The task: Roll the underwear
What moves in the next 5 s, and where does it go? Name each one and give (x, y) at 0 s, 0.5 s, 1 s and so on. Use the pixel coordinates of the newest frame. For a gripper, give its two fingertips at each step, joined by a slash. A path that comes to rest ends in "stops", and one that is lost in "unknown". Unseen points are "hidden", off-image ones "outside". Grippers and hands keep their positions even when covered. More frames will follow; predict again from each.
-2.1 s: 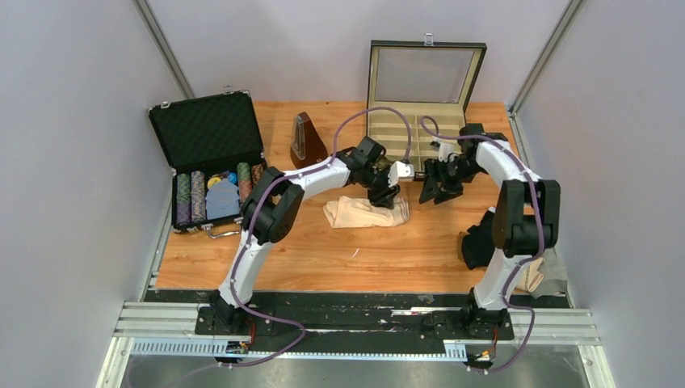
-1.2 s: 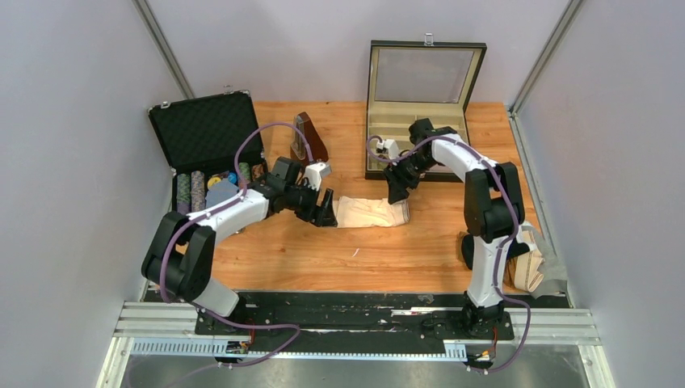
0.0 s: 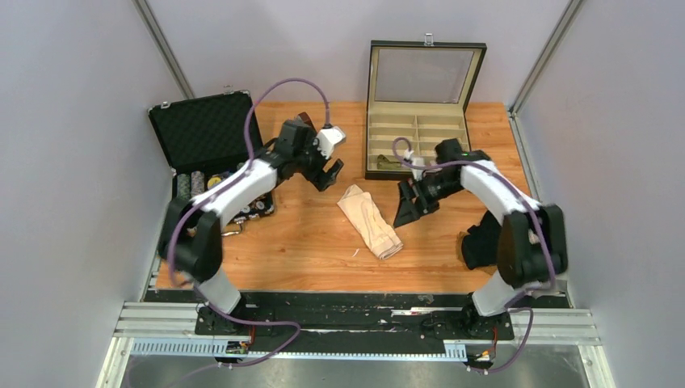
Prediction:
beige underwear: (370, 222) (370, 222) (370, 222) (368, 221) (367, 221) (365, 220) (363, 220) (362, 221) (359, 230) (359, 240) (359, 241)
robot's left gripper: (320, 162)/(336, 181) (350, 232)/(344, 255) (379, 253)/(368, 270) (383, 252)/(377, 260) (379, 253)/(379, 253) (376, 255)/(376, 255) (375, 250)/(375, 250) (372, 247)/(372, 248) (342, 221)/(342, 243) (325, 239)/(321, 261) (350, 256)/(340, 273)
robot's right gripper: (395, 225)/(409, 218) (394, 228)/(401, 226) (388, 242)/(396, 243) (388, 242)/(394, 243) (395, 242)/(404, 219) (380, 263)/(379, 233) (377, 259)/(375, 241) (374, 250)/(373, 246) (366, 255)/(365, 252) (366, 267)/(365, 265) (355, 256)/(355, 255)

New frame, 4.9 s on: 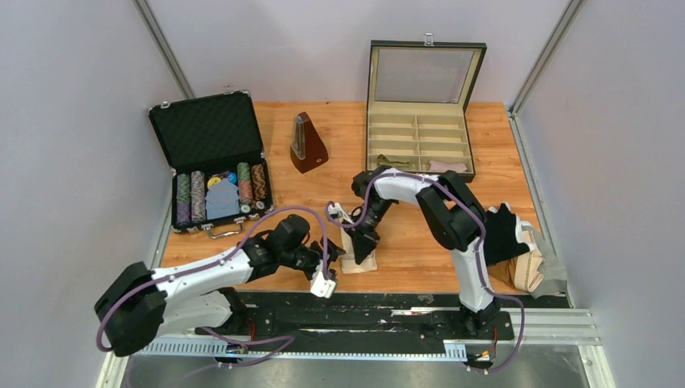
beige underwear: (359, 242) (360, 235) (360, 235) (366, 231) (368, 226) (368, 226) (367, 226) (365, 227) (364, 227) (368, 226) (369, 225)
robot's left gripper: (345, 254)/(336, 271) (357, 258)/(349, 272) (351, 253)/(347, 261) (358, 255)/(357, 257) (363, 245)/(362, 246) (363, 248)/(363, 248) (361, 242)/(361, 242) (355, 237)/(355, 237) (354, 232)/(354, 232) (346, 214)/(349, 223) (362, 249)/(355, 264)
robot's right gripper: (357, 261)/(357, 260) (356, 251)/(356, 250) (356, 253)/(356, 252) (360, 244)/(361, 237) (392, 242)/(395, 210) (377, 256)/(373, 232) (372, 255)/(369, 241) (366, 242)/(366, 239) (368, 240)/(368, 239) (374, 239)/(375, 239) (373, 236)/(374, 237)

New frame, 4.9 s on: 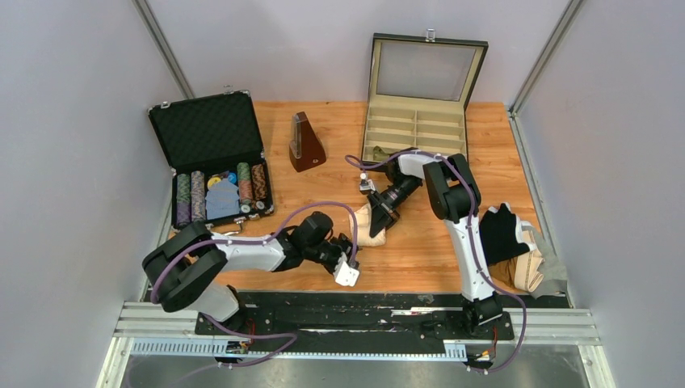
beige underwear: (369, 225) (370, 224) (374, 220) (377, 217) (377, 251) (374, 252) (367, 247) (366, 245) (366, 244) (366, 244) (375, 244)
robot's left gripper: (361, 249)/(354, 265) (367, 232)/(361, 244) (371, 228)/(369, 231) (373, 234)/(372, 237) (373, 260)/(372, 261) (371, 258)/(371, 259) (363, 249)/(362, 251) (325, 196)/(337, 221) (347, 232)/(339, 259) (361, 240)/(355, 252) (368, 243)/(363, 250)
robot's right gripper: (373, 236)/(374, 237) (372, 237)/(373, 238) (369, 226)/(379, 231) (420, 197)/(436, 181) (395, 271)/(394, 242) (381, 267)/(377, 244) (372, 253)/(372, 250) (370, 245)/(370, 244) (369, 244)/(370, 244) (368, 244)/(370, 245) (370, 221)/(381, 219)

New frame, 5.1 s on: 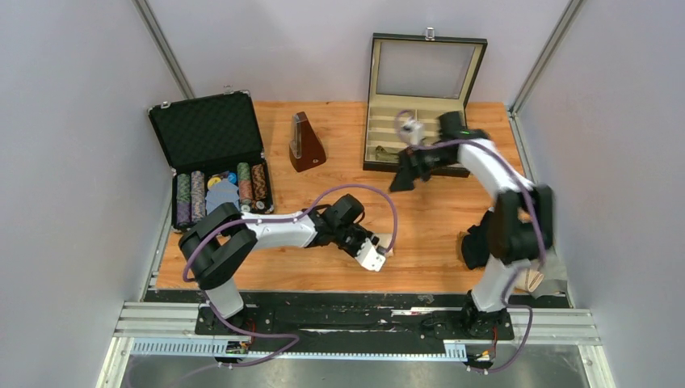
beige underwear: (379, 244) (389, 240) (383, 244) (376, 249) (388, 226) (425, 166) (442, 135) (442, 139) stops
robot's left gripper: (371, 243)/(366, 251) (380, 242)/(377, 249) (380, 247)/(378, 252) (376, 251)/(374, 255) (364, 235)/(364, 245) (331, 177)/(337, 194) (314, 195)/(322, 214) (307, 190)/(317, 209) (303, 191)/(314, 210) (300, 198)/(312, 217) (302, 197)/(313, 216)
robot's right gripper: (390, 191)/(403, 181) (404, 252)/(407, 227) (388, 259)/(385, 234) (383, 258)/(378, 242) (385, 248)/(383, 240) (433, 159)/(434, 152) (451, 138)/(451, 131) (448, 147)/(448, 140) (444, 151)/(443, 145) (444, 154)/(443, 141) (452, 152)/(450, 139)

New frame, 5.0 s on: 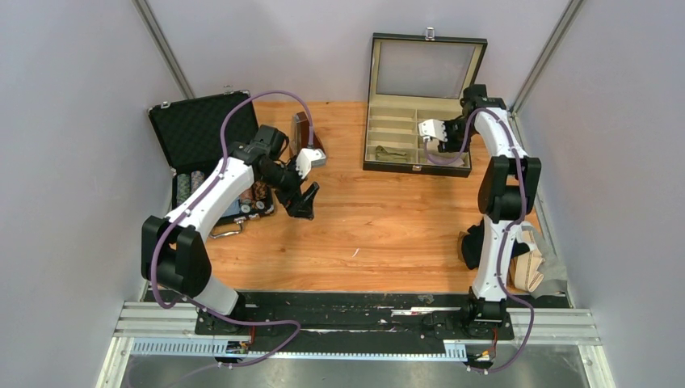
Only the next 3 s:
robot's left gripper: (301, 198)/(313, 216) (297, 176)/(313, 195) (296, 144)/(315, 163) (290, 154)/(310, 173) stops
robot's right gripper: (451, 152)/(449, 139) (452, 142)/(456, 128) (442, 136)/(443, 135) (444, 148)/(444, 148) (451, 147)/(452, 147) stops

